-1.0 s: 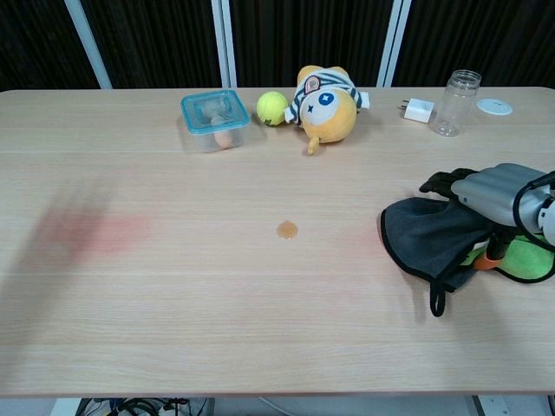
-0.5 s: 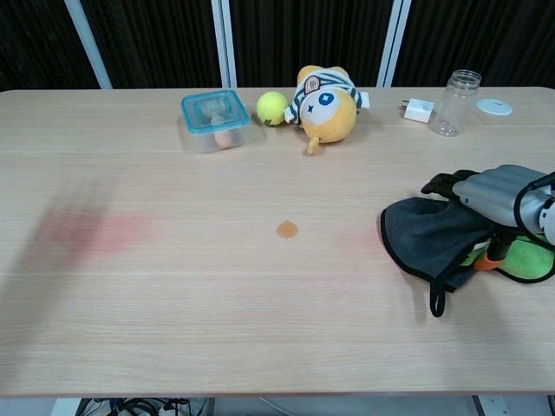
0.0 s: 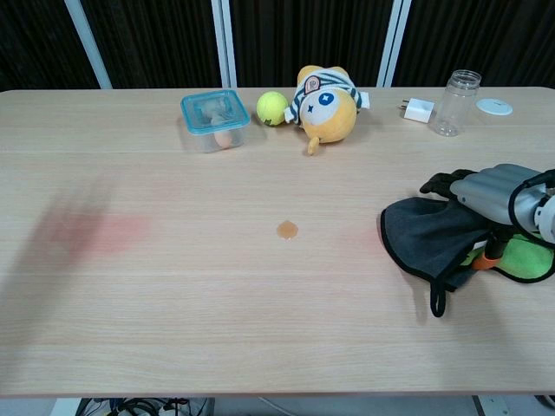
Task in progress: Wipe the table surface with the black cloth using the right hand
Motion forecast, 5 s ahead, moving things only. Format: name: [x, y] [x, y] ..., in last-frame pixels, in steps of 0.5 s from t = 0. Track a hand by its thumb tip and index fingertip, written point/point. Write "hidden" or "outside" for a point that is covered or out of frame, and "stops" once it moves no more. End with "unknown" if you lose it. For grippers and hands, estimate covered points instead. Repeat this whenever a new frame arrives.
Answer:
black and green cloth: [460, 241] [455, 237] [421, 218] [344, 211] [254, 215] [232, 225] [262, 229] [312, 213] [349, 208] [296, 241] [256, 266]
five-fingered robot hand: [473, 264]/[421, 190] [466, 251]/[429, 205] [434, 228]/[410, 191] [358, 218]/[341, 182] [269, 222]/[255, 188] [246, 233]/[232, 200] [276, 236]/[262, 204] [326, 220]/[311, 190] [365, 214]/[347, 185] [313, 248]/[294, 217] [275, 273]/[254, 238]

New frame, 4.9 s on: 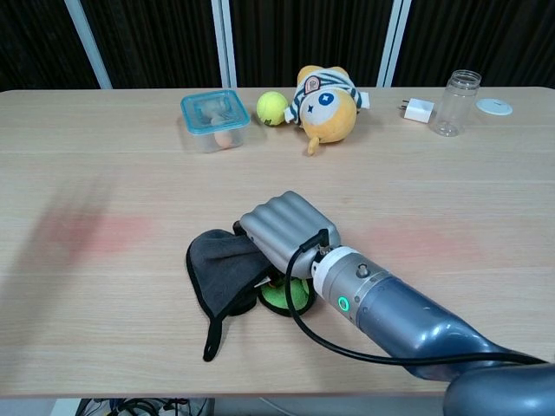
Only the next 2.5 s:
black and green cloth: [246, 273] [297, 236] [383, 193] [447, 147] [487, 144] [493, 193]
five-fingered robot hand: [265, 280]/[244, 244] [312, 244]/[295, 212] [397, 198]/[380, 171] [463, 156]/[449, 122] [505, 144]/[494, 104] outside

